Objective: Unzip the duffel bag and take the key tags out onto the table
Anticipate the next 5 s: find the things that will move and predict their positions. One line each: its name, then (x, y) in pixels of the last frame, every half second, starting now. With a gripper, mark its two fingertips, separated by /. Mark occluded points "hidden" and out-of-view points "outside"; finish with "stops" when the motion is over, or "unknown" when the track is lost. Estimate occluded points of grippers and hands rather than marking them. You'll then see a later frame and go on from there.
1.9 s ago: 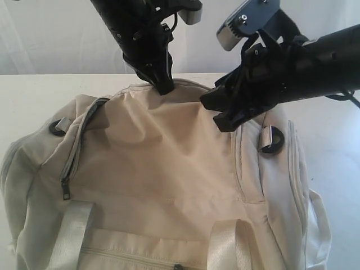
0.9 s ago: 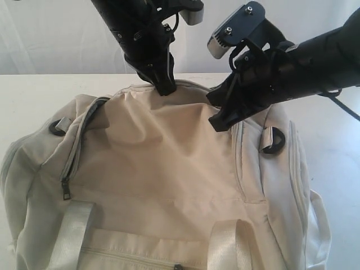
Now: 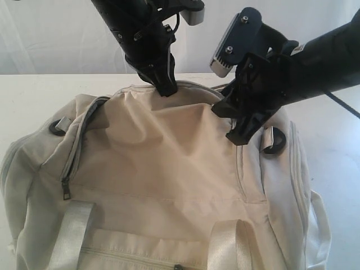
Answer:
robot's left gripper: (174, 89)/(175, 91) (174, 89)/(175, 91) (178, 80)/(180, 83) (176, 91)/(178, 93) (173, 92)/(175, 94) (175, 96)/(177, 98) (173, 87)/(175, 89) (175, 83)/(178, 85) (159, 94)/(161, 96) (142, 88)/(145, 90) (118, 99)/(120, 101)
robot's right gripper: (213, 113)/(222, 97) (216, 108)/(219, 102) (238, 110)/(242, 105) (252, 159)/(253, 158) (268, 205)/(268, 203) (269, 240)/(270, 239) (251, 158)/(252, 157) (255, 215)/(255, 214) (255, 202)/(255, 201) (254, 199)/(255, 198) (257, 223)/(257, 222)

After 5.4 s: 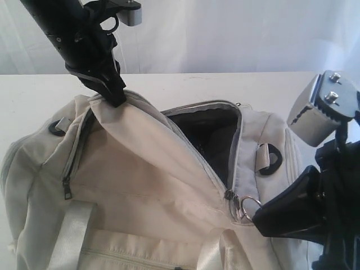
robot's left gripper: (119, 100)/(121, 102) (134, 99)/(136, 100) (150, 108)/(153, 109) outside outside (155, 162)/(160, 168) (108, 210)/(110, 214) (29, 263)/(33, 268) (34, 268)/outside (44, 225)/(47, 230) (13, 147)/(15, 147)
robot's right gripper: (258, 230)/(258, 229) (232, 190)/(255, 160) (267, 112)/(303, 89) (271, 106)/(309, 84) (264, 110)/(301, 90) (239, 119)/(273, 100) (192, 170)/(213, 150) (167, 205)/(188, 178) outside/(247, 258) (239, 235)/(249, 224) (269, 129)/(283, 119)

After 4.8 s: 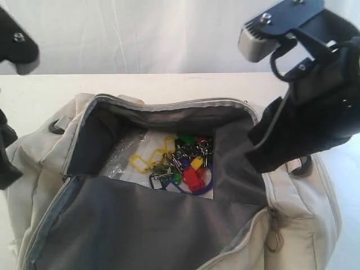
beige duffel bag: (170, 187) (170, 187) (170, 187) (168, 187) (110, 183) stops
ring of colourful key tags: (177, 165) (177, 165) (177, 165) (177, 165) (93, 163) (91, 165) (88, 166) (87, 167) stops
robot's left gripper: (10, 137)/(12, 139) (14, 124)/(24, 122) (14, 127)/(50, 127) (50, 155)/(55, 154) outside outside outside outside outside outside outside
robot's right gripper: (248, 144)/(260, 134) (314, 122)/(340, 106) (289, 142)/(320, 129) (279, 139)/(309, 127) (270, 142)/(300, 131) (263, 144)/(293, 133) (217, 138)/(242, 126) (150, 124)/(175, 110) (69, 163)/(92, 144) (76, 173)/(106, 147) (91, 196)/(119, 164)

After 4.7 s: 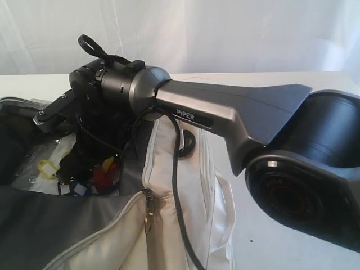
ring of colourful key tags: (85, 168) (83, 169) (81, 170) (82, 171) (83, 152) (93, 110) (149, 74) (227, 92) (262, 161) (272, 202) (276, 209)
robot's left gripper: outside outside outside (0, 151)/(3, 152) (3, 148)/(6, 149) (3, 148)/(6, 149) (4, 148)/(6, 149) (4, 148)/(6, 149) (4, 149)/(6, 149) (6, 151)/(9, 151) (6, 151)/(9, 151)
robot's right gripper: (80, 183)/(111, 153) (94, 195)/(117, 170) (104, 186)/(114, 176) (93, 181)/(101, 174) (86, 144)/(95, 138) (83, 80)/(93, 74) (153, 32)/(163, 26) (248, 65)/(258, 59) (285, 156)/(294, 152) (273, 204)/(282, 201) (269, 224)/(292, 216)

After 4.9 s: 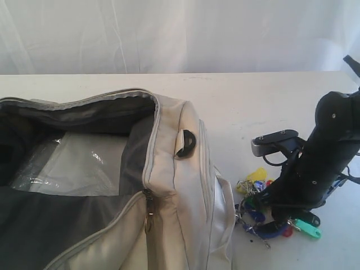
robot's left gripper: (6, 151)/(9, 151) (6, 151)/(9, 151) (6, 150)/(9, 150) (6, 146)/(8, 146) outside outside outside outside outside outside outside
robot's right gripper: (274, 221)/(285, 217) (260, 154)/(295, 144) (296, 118)/(297, 118) stops

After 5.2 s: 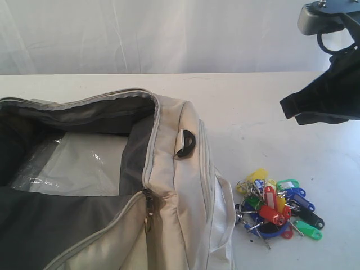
robot's right gripper: (296, 118)/(297, 118) (296, 118)/(297, 118) (296, 118)/(296, 118) outside outside outside outside stops

